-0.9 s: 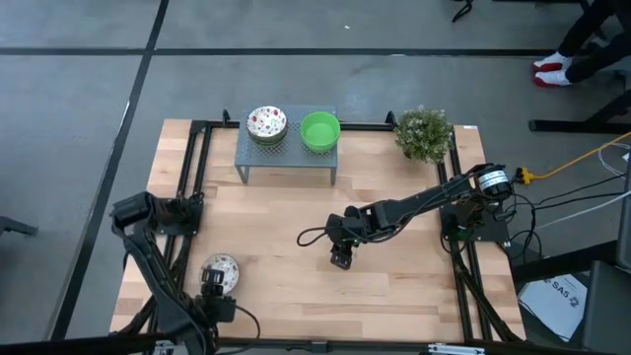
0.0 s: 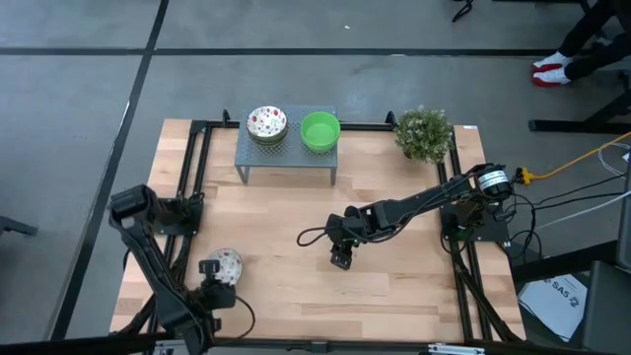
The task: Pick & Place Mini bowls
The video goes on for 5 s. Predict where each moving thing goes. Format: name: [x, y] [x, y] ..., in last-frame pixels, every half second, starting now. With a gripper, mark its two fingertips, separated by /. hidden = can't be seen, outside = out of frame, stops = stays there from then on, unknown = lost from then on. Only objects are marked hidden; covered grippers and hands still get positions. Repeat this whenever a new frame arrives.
floral patterned mini bowl: [223, 267] [225, 259] [237, 232] [250, 201] [257, 177] [264, 152] [267, 125] stops
robot's left gripper: [226, 286]/[226, 287] [222, 282]/[222, 282] [239, 247]/[239, 247] [253, 222]/[253, 223] [262, 187]/[262, 187] [268, 170]/[268, 171] [268, 139]/[268, 139] [267, 128]/[267, 128] [268, 133]/[269, 133] [268, 130]/[269, 135] [258, 119]/[260, 128]
robot's right gripper: [331, 251]/[336, 237] [331, 251]/[336, 237] [332, 253]/[336, 239] [359, 272]/[358, 258] [381, 253]/[375, 239] [395, 234]/[389, 218] [400, 232]/[395, 216] stops

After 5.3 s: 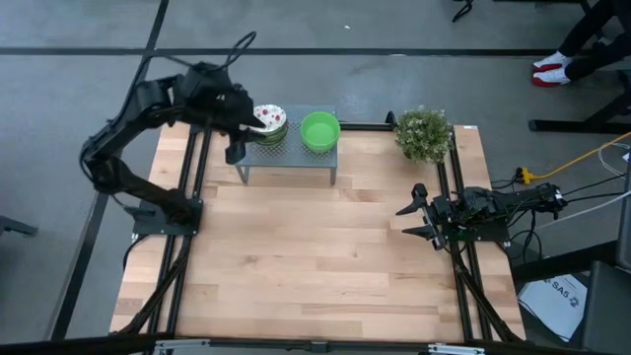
robot's left gripper: [264, 127]/[265, 137] [297, 164]/[298, 173] [277, 187]/[277, 195] [263, 186]/[264, 194] [251, 175]/[252, 183] [249, 180]/[250, 188] stops

